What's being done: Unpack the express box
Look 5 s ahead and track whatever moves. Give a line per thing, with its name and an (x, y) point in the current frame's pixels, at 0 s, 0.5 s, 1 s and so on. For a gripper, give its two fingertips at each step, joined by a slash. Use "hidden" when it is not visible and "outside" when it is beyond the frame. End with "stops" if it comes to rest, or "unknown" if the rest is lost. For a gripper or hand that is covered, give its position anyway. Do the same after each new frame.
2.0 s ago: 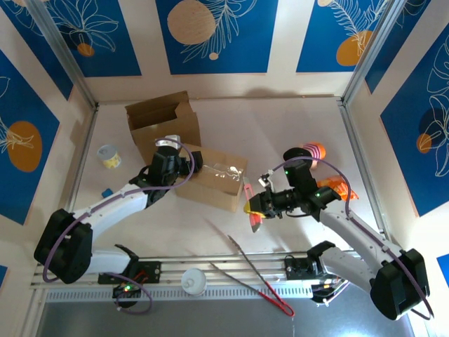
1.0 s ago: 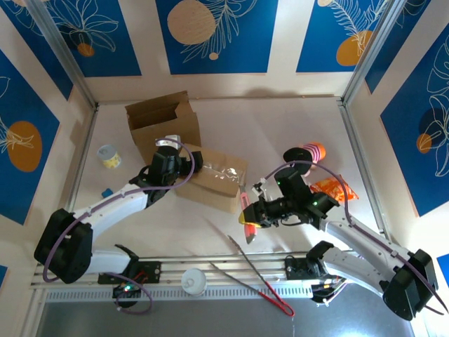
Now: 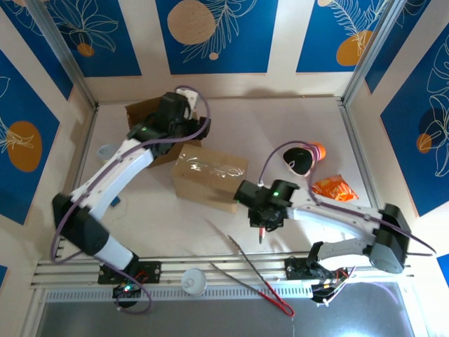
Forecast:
taped cardboard box: (210, 178) (211, 181) (212, 185) (217, 185) (220, 185) (219, 185) (215, 186) (209, 185) (207, 183) stops
red utility knife: (262, 213) (254, 197) (250, 179) (242, 157) (276, 178) (267, 207) (264, 185) (257, 178) (257, 171) (254, 169) (253, 168)
robot's left gripper: (183, 117)/(205, 123) (198, 135)/(216, 145) (182, 147)/(201, 155) (169, 167)/(190, 175) (154, 158)/(179, 164) (154, 152)/(178, 154) (147, 164)/(172, 164) (144, 171)/(169, 171) (153, 169)/(178, 168) (165, 162)/(190, 163) (168, 162)/(193, 163)
robot's right gripper: (260, 221)/(264, 221) (243, 214)/(247, 215) (249, 183)/(253, 184) (237, 161)/(241, 161) (275, 179)/(279, 180) (268, 214)/(273, 215) (262, 190)/(266, 191) (254, 182)/(258, 183) (254, 176)/(258, 176) (249, 173)/(253, 173) (249, 172)/(253, 172)

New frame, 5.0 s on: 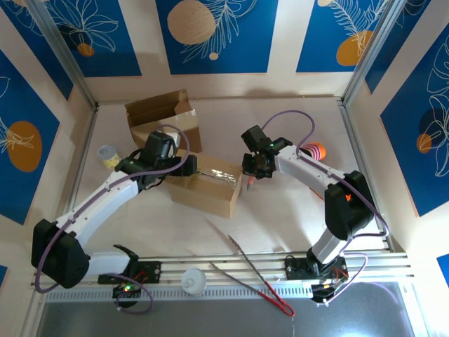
red utility knife: (253, 168) (254, 169) (253, 171) (254, 173) (262, 171) (258, 183) (251, 198) (248, 202) (247, 203) stops
robot's right gripper: (249, 172)/(253, 172) (249, 174)/(253, 174) (248, 175)/(252, 176) (249, 178)/(252, 178) (255, 174)/(258, 175) (251, 194)/(254, 196) (245, 207)/(246, 208) (241, 208)/(243, 210) stops

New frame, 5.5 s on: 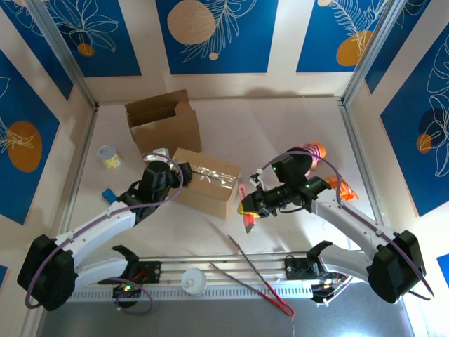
red utility knife: (246, 205) (242, 206) (240, 209) (239, 213) (236, 218) (234, 222) (240, 216) (256, 197) (263, 193) (262, 198) (260, 200)
robot's left gripper: (164, 170)/(186, 166) (164, 171)/(185, 167) (164, 171)/(185, 167) (164, 172)/(185, 167) (165, 171)/(186, 167) (164, 171)/(185, 166) (165, 170)/(186, 165) (163, 169)/(185, 165) (159, 167)/(185, 166) (158, 166)/(185, 165) (156, 160)/(183, 160)
robot's right gripper: (238, 212)/(241, 213) (235, 213)/(237, 215) (233, 217)/(236, 218) (231, 222)/(233, 223) (228, 227)/(230, 228) (225, 229)/(228, 230) (224, 235)/(227, 236) (254, 194)/(256, 195) (256, 203)/(259, 204) stops

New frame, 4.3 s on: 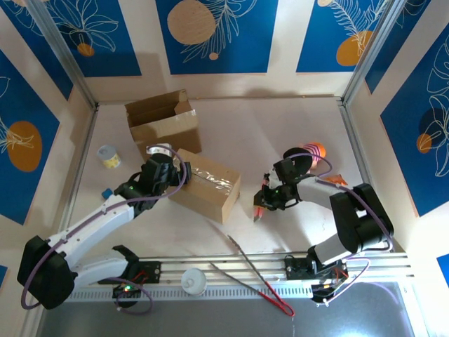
robot's left gripper: (159, 166)/(185, 165) (156, 161)/(183, 160) (154, 162)/(181, 162) (148, 189)/(160, 187) (162, 197)/(172, 195) (168, 182)/(177, 179) (149, 178)/(173, 169) (169, 173)/(190, 163) (174, 173)/(194, 163) stops
robot's right gripper: (255, 204)/(258, 205) (255, 205)/(258, 206) (260, 207)/(268, 213) (250, 169)/(270, 174) (216, 163)/(233, 166) (215, 172)/(233, 176) (223, 169)/(243, 170) (229, 175)/(250, 172) (228, 176)/(250, 172) (227, 175)/(250, 166) (215, 184)/(234, 172)

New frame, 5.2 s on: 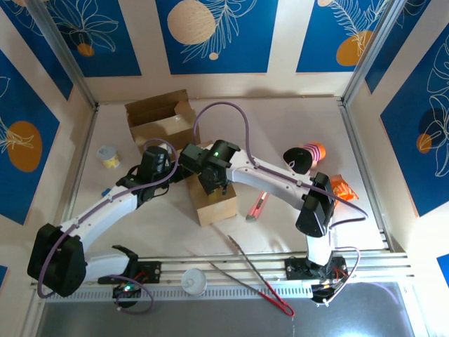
taped cardboard box: (207, 183) (207, 183) (207, 184) (207, 185) (207, 185) (210, 182) (212, 180) (213, 177) stops
robot's right gripper: (214, 184)/(234, 172) (208, 181)/(229, 169) (210, 182)/(230, 172) (207, 186)/(227, 175) (209, 186)/(228, 175) (214, 181)/(231, 172) (214, 176)/(230, 167) (220, 169)/(236, 161) (229, 157)/(245, 151) (219, 176)/(239, 162) (213, 169)/(229, 157)

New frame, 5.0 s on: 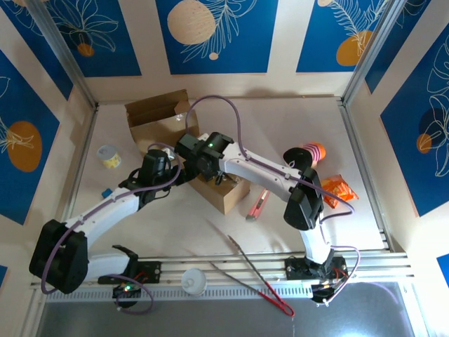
taped cardboard box: (214, 176) (213, 176) (214, 173) (215, 171) (222, 170) (217, 172) (216, 172) (216, 173) (217, 179) stops
robot's left gripper: (179, 177)/(198, 168) (178, 178)/(197, 170) (177, 179)/(196, 171) (175, 181)/(195, 174) (186, 158)/(204, 156) (187, 150)/(208, 150) (189, 164)/(215, 168) (179, 165)/(197, 168) (178, 168)/(191, 172) (193, 118)/(210, 134) (199, 139)/(213, 162)
robot's right gripper: (213, 169)/(229, 157) (215, 162)/(226, 152) (217, 151)/(217, 151) (224, 142)/(224, 142) (236, 148)/(237, 148) (236, 161)/(237, 161) (233, 162)/(233, 162) (239, 161)/(239, 161) (237, 162)/(237, 162) stops

